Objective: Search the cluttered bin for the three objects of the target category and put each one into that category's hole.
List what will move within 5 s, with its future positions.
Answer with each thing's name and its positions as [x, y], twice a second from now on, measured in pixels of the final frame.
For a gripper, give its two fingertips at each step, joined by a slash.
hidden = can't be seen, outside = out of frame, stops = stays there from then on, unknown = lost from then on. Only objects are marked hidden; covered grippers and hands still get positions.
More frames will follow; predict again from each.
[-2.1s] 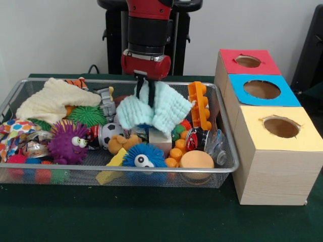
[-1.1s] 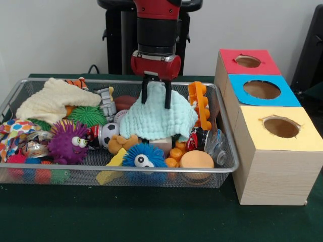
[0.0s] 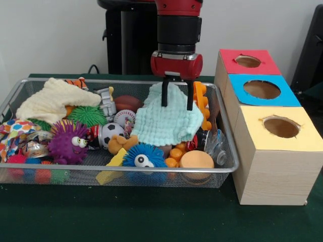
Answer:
gripper: [183, 109]/[166, 106] [187, 111]/[169, 109] [197, 111]/[179, 109] [210, 118]/[191, 116] [221, 128]/[202, 126] [226, 137]/[205, 135] [230, 145]/[209, 143] [224, 147]/[202, 144] [218, 147]/[197, 144] [216, 146]/[195, 143] [215, 146]/[194, 143]

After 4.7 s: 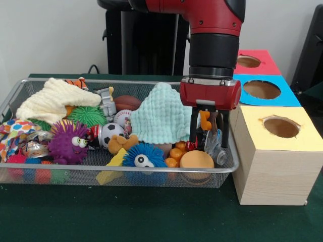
gripper: [216, 146]/[194, 143] [214, 147]/[194, 144] [212, 151]/[192, 148] [211, 152]/[192, 148] [210, 148]/[191, 144] [211, 149]/[193, 146] [212, 151]/[194, 148] [212, 153]/[194, 150] [212, 153]/[194, 150] [212, 153]/[194, 150] [217, 155]/[199, 153]

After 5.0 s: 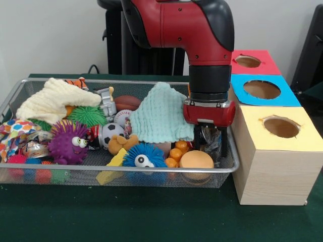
crushed clear plastic bottle: [212, 147] [212, 147] [212, 147] [211, 148] [210, 149] [210, 150] [210, 148] [212, 139] [213, 131] [212, 132] [210, 134]
long orange toy brick: [199, 105] [199, 105] [199, 105] hidden hidden hidden [197, 102] [197, 102] [196, 102] [193, 102] [191, 102]
crushed black and red can: [196, 137] [196, 137] [196, 137] [197, 135] hidden hidden hidden [197, 123] [196, 121] [192, 120] [188, 118]
gripper: [217, 155]/[199, 152] [217, 156]/[199, 154] [217, 156]/[199, 154] [214, 156]/[197, 154] [210, 160]/[194, 157] [208, 160]/[208, 160] [208, 158]/[208, 158] [210, 149]/[210, 149] [210, 135]/[210, 135] [211, 133]/[211, 133] [216, 134]/[200, 132]

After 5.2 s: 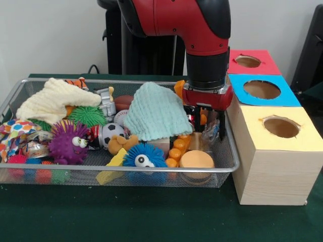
crushed clear plastic bottle: [210, 135] [210, 135] [209, 135] [211, 137] [210, 139] [209, 139] [210, 129] [215, 109] [222, 94] [232, 71] [247, 44]
crushed black and red can: [188, 117] [188, 118] [188, 119] [192, 123] [195, 126] [195, 127] [196, 126] [200, 126] stops
gripper: [216, 134]/[200, 132] [216, 134]/[199, 131] [214, 135]/[199, 132] [215, 138]/[199, 136] [209, 138]/[209, 138] [209, 138]/[209, 138] [209, 130]/[209, 130] [214, 106]/[214, 106] [223, 91]/[223, 91] [229, 72]/[229, 72] [244, 42]/[244, 42]

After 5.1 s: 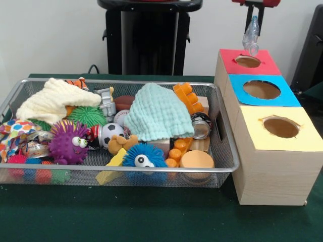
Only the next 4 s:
crushed clear plastic bottle: [251, 36] [253, 51] [253, 63] [253, 64] [255, 70] [259, 78] [256, 90] hidden hidden
gripper: [247, 36]/[247, 36] [251, 45]/[251, 45] [250, 63]/[250, 63] [250, 63]/[250, 63] [252, 66]/[252, 66] [257, 74]/[257, 74] [270, 81]/[251, 78] [268, 82]/[249, 78] [264, 82]/[245, 77]

